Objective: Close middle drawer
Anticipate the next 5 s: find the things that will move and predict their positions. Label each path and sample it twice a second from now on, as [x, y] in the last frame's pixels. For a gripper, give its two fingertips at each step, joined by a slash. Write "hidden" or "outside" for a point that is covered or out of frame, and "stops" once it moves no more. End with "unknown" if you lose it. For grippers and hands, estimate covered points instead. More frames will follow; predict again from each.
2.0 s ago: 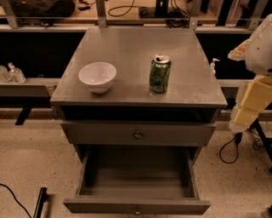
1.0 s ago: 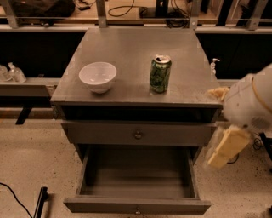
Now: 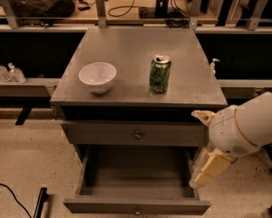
robot gripper: [192, 113]/[193, 186] [185, 141]/[180, 203] [183, 148]/[176, 204] [183, 151]/[175, 206] [179, 167]/[172, 209] [174, 182]/[169, 208] [171, 190]/[167, 207] [168, 197]/[167, 204] [167, 198]/[166, 201] [166, 195]/[165, 198] [164, 192]/[164, 195]

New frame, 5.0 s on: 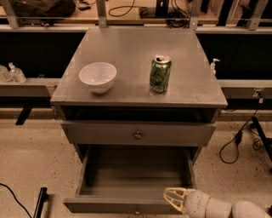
gray wooden drawer with knob: [137, 179] [137, 179] [137, 179] [137, 178] [137, 177] [137, 174] [137, 167] [137, 167] [138, 164] [138, 160] [138, 156]
robot gripper: [164, 192]/[164, 195] [162, 197]/[161, 201] [161, 204]/[160, 208] [161, 208]/[160, 211] [162, 208]/[161, 211] [162, 205]/[161, 208] [162, 198]/[162, 201] [158, 194]/[158, 197] [153, 185]/[152, 188] [150, 178]/[150, 181] [150, 176]/[149, 180]

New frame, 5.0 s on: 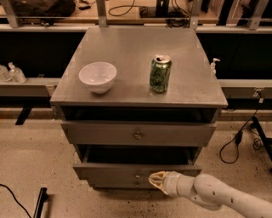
gray wooden drawer with knob: [138, 156] [138, 153] [138, 150] stops
robot gripper: [150, 176]/[149, 180] [146, 170]/[145, 172] [144, 164]/[144, 166] [143, 163]/[143, 165] [144, 163]/[143, 165] [143, 163]/[143, 165] [143, 163]/[143, 165] [143, 163]/[143, 165] [143, 163]/[143, 165] [144, 171]/[143, 175] [144, 179]/[142, 185]

